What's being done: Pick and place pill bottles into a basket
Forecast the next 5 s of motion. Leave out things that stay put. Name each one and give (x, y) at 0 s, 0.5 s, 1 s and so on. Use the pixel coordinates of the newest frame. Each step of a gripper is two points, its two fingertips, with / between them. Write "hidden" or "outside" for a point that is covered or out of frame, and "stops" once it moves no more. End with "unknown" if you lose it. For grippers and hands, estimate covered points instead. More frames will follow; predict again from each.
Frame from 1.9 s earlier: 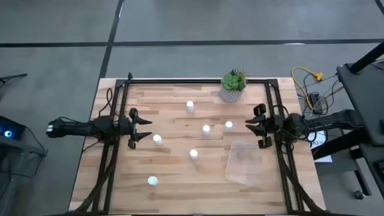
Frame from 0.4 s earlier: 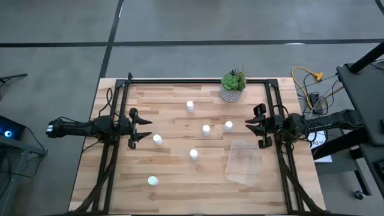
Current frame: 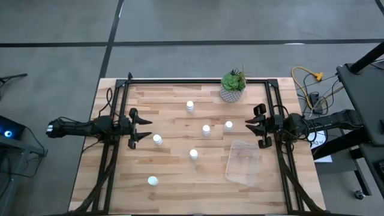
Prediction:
right gripper: (245, 121)/(245, 125) (245, 121)/(245, 125) (245, 121)/(245, 125) (245, 121)/(245, 125) (245, 121)/(245, 125) (245, 121)/(245, 125) (245, 121)/(245, 125) (245, 121)/(246, 125) (246, 119)/(248, 122) (252, 107)/(253, 110) (257, 89)/(257, 92)

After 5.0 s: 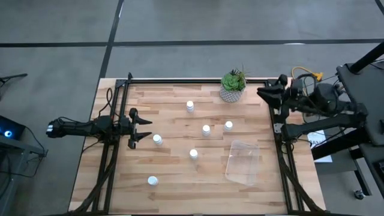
right gripper: (257, 89)/(257, 92) (254, 100)/(253, 103) (253, 100)/(252, 104) (243, 106)/(243, 111) (236, 108)/(240, 114) (231, 110)/(237, 118) (226, 117)/(234, 124) (224, 122)/(232, 128) (226, 124)/(232, 129) (225, 122)/(230, 128) (227, 119)/(229, 127)

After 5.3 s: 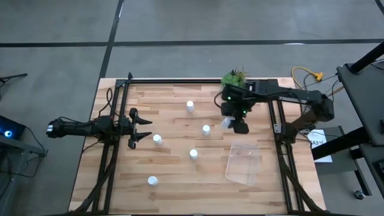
white pill bottle: (227, 122) hidden hidden hidden hidden hidden hidden hidden (235, 149) stops
right gripper: (228, 118)/(229, 127) (231, 128)/(232, 136) (233, 137)/(235, 146) (235, 144)/(236, 152) (234, 146)/(236, 154) (233, 147)/(236, 155) (233, 146)/(235, 153) (233, 142)/(235, 154) (226, 135)/(228, 151) (217, 127)/(218, 142) (210, 121)/(209, 131)

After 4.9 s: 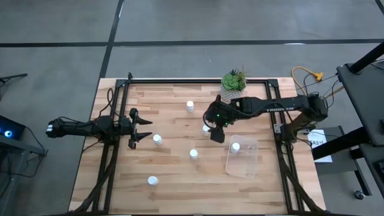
white pill bottle: (206, 130) (206, 130) (205, 130) (205, 130) (206, 129) hidden (234, 128) (240, 137) (247, 147) stops
right gripper: (211, 120)/(209, 131) (207, 123)/(207, 132) (205, 124)/(206, 133) (205, 126)/(206, 133) (206, 126)/(207, 132) (213, 121)/(212, 128) (229, 124)/(228, 131) (239, 133)/(237, 140) (247, 143)/(245, 149) stops

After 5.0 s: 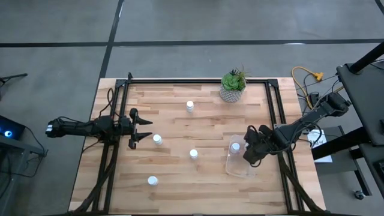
right gripper: (249, 143)/(246, 150) (249, 143)/(246, 150) (247, 142)/(243, 151) (241, 143)/(238, 155) (237, 148)/(235, 160) (233, 150)/(232, 162) (232, 149)/(232, 160) (231, 146)/(230, 157) (226, 146)/(225, 156) (213, 141)/(212, 151) (200, 141)/(200, 151)

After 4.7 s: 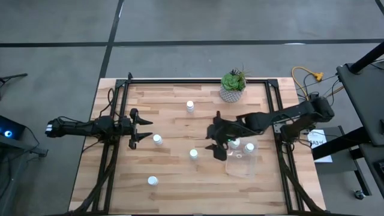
right gripper: (206, 138)/(205, 148) (196, 143)/(196, 153) (195, 136)/(195, 146) (193, 132)/(194, 142) (193, 135)/(194, 145) (192, 142)/(192, 152) (192, 149)/(193, 159) stops

